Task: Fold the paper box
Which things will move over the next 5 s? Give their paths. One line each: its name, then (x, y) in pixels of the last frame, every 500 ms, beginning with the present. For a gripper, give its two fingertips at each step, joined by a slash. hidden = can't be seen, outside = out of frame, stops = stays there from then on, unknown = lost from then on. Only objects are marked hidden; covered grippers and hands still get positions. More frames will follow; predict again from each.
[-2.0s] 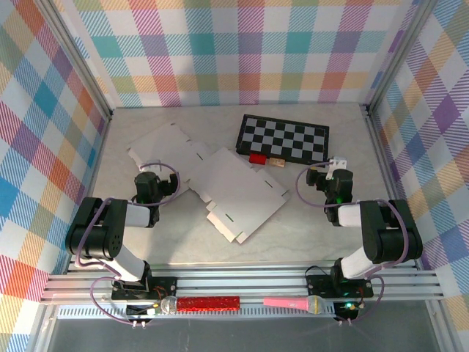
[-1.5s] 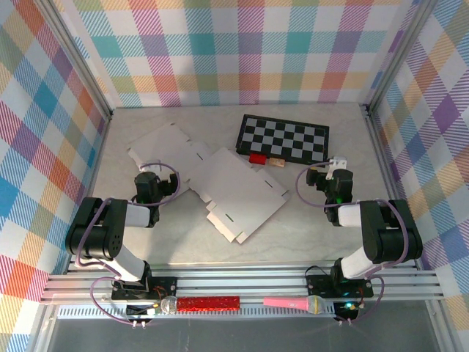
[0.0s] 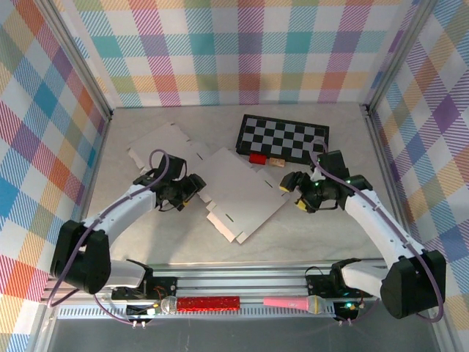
white cardboard box blank: (239, 194) (239, 191) (239, 189) (240, 185) (241, 181) (243, 177) (246, 169) (250, 153) (256, 159) (260, 158) (258, 148)
black folded chessboard: (283, 139) (283, 140) (283, 140) (284, 140) (284, 140) (284, 140) (284, 140) (289, 141) (318, 146) (336, 149) (336, 149)
red block: (257, 158) (257, 158) (258, 158) (258, 158) (259, 158) (259, 158) hidden (264, 163) (283, 180) (294, 191) (294, 191)
small wooden block: (276, 162) (276, 162) (276, 162) (276, 162) (276, 162) (276, 162) hidden (280, 165) (299, 177) (311, 184) (311, 184)
robot's left gripper: (189, 200)/(202, 187) (200, 204)/(209, 191) (206, 195)/(209, 190) (208, 184)/(208, 183) (208, 181)/(208, 180) (208, 180)/(209, 178) (204, 184)/(211, 172) (187, 168)/(200, 153) (188, 160)/(201, 145) (192, 161)/(205, 148) (213, 160)/(235, 168)
robot's right gripper: (281, 187)/(295, 201) (275, 184)/(285, 200) (274, 189)/(283, 205) (267, 205)/(275, 221) (262, 199)/(264, 205) (266, 191)/(267, 194) (266, 176)/(266, 176) (268, 143)/(268, 143) (281, 144)/(281, 144) (278, 119)/(278, 119) (268, 120)/(268, 120)

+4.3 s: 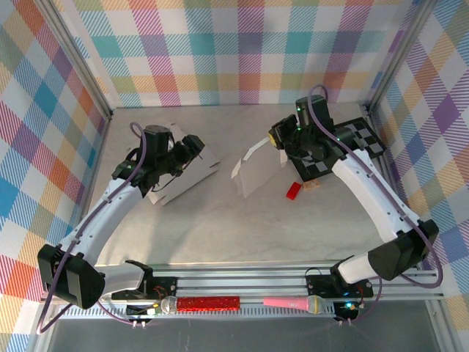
white cardboard box blank: (260, 163) (259, 150) (257, 150) (254, 152) (247, 141) (240, 131) (238, 130) (231, 128) (226, 130) (221, 131) (221, 153)
black folded chessboard: (336, 149) (336, 149) (336, 149) (336, 149) (336, 149) (336, 149) (336, 149) (336, 149) (326, 142) (305, 137) (300, 136)
robot's left gripper: (189, 160)/(202, 146) (204, 151)/(221, 144) (213, 155)/(238, 169) (224, 148)/(224, 148) (215, 144)/(216, 144) (208, 144)/(209, 144) (210, 144)/(210, 144) (201, 145)/(202, 145) (197, 148)/(197, 148) (194, 146)/(194, 146) (187, 156)/(188, 156)
robot's right gripper: (270, 135)/(270, 135) (277, 121)/(277, 121) (264, 125)/(264, 125) (270, 119)/(277, 134) (342, 151)/(348, 170) (348, 147)/(357, 163) (330, 162)/(337, 180) (330, 165)/(333, 181) (308, 156)/(310, 165) (267, 150)/(273, 161) (268, 129)/(276, 143)

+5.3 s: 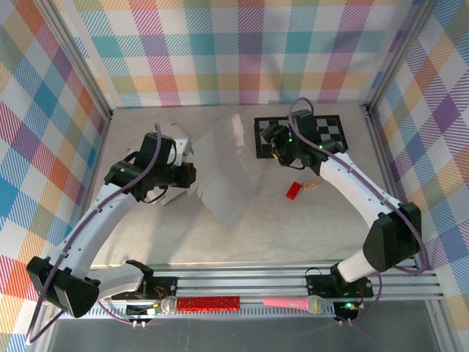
white cardboard box blank: (222, 169) (239, 189) (248, 197) (252, 198) (254, 197) (251, 197) (249, 198) stops
robot's left gripper: (193, 174)/(194, 174) (200, 189)/(201, 189) (219, 191)/(220, 191) (219, 190)/(220, 191) (219, 191)/(219, 191) (214, 188)/(222, 191) (189, 175)/(204, 168) (203, 174)/(211, 163) (210, 173)/(218, 162) (213, 177)/(220, 168) (188, 174)/(201, 163)
robot's right gripper: (263, 137)/(272, 151) (238, 140)/(246, 156) (244, 138)/(250, 152) (243, 148)/(247, 158) (243, 152)/(244, 156) (245, 158)/(245, 158) (241, 165)/(241, 165) (241, 161)/(241, 161) (240, 161)/(240, 161) (240, 161)/(240, 161) (237, 165)/(237, 165)

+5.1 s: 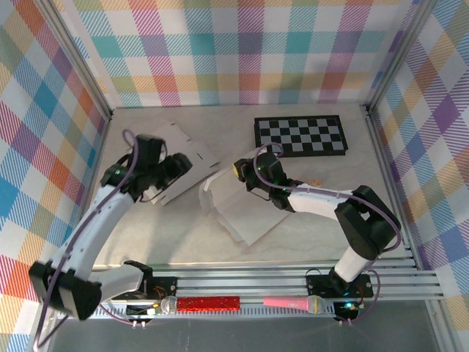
white cardboard box blank: (245, 200) (247, 205) (238, 197) (233, 193) (233, 192) (235, 191) (237, 190) stops
robot's left gripper: (175, 176)/(188, 166) (170, 206)/(176, 202) (171, 201)/(178, 198) (171, 202)/(178, 199) (181, 205)/(190, 203) (188, 203)/(198, 202) (194, 202)/(204, 203) (194, 209)/(203, 210) (202, 207)/(211, 209) (206, 201)/(212, 202) (204, 195)/(213, 197)
robot's right gripper: (234, 165)/(234, 165) (231, 176)/(231, 176) (225, 163)/(225, 163) (224, 169)/(224, 169) (223, 168)/(223, 168) (223, 166)/(223, 166) (223, 164)/(223, 164) (224, 164)/(224, 164) (224, 164)/(224, 164) (227, 161)/(227, 161) (229, 159)/(229, 159)

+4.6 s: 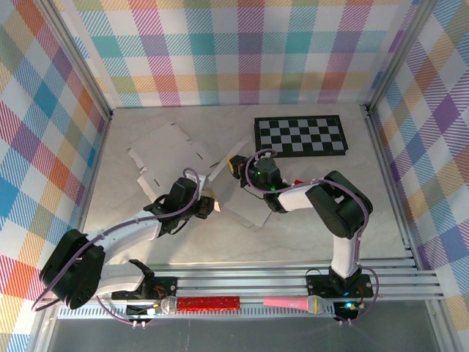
white cardboard box blank: (240, 188) (240, 188) (239, 188) (239, 188) (238, 189) (238, 190) (238, 190) (238, 191) (241, 188) (237, 175) (236, 177)
robot's left gripper: (205, 200)/(212, 201) (205, 194)/(213, 196) (205, 199)/(213, 200) (206, 195)/(213, 196) (204, 192)/(211, 192) (205, 187)/(207, 186) (204, 185)/(207, 185) (206, 183)/(206, 183) (207, 183)/(207, 183) (203, 170)/(203, 170) (201, 177)/(201, 177)
robot's right gripper: (228, 160)/(228, 160) (228, 159)/(228, 159) (228, 163)/(228, 163) (227, 164)/(227, 164) (228, 165)/(228, 165) (229, 165)/(228, 165) (229, 164)/(229, 164) (229, 164)/(229, 164) (227, 165)/(228, 174) (245, 118)/(254, 137) (269, 131)/(283, 146)

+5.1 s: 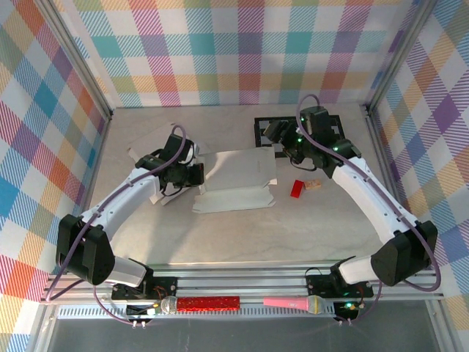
white cardboard box blank: (236, 179) (232, 183) (232, 184) (233, 180) (234, 174) (235, 172) (235, 171) (234, 164) (226, 131) (229, 122) (231, 127)
robot's left gripper: (200, 178)/(200, 178) (195, 180)/(195, 180) (195, 179)/(195, 179) (197, 175)/(197, 175) (199, 166)/(199, 166) (199, 165)/(199, 165) (199, 165)/(199, 165) (198, 162)/(198, 162) (196, 137)/(196, 137) (205, 136)/(205, 136) (208, 143)/(208, 143)
robot's right gripper: (268, 134)/(282, 147) (261, 141)/(270, 149) (250, 144)/(259, 151) (245, 142)/(255, 151) (268, 154)/(276, 161) (261, 164)/(269, 170) (259, 164)/(265, 169) (245, 156)/(253, 162) (279, 102)/(283, 110) (271, 98)/(273, 105) (262, 100)/(264, 105)

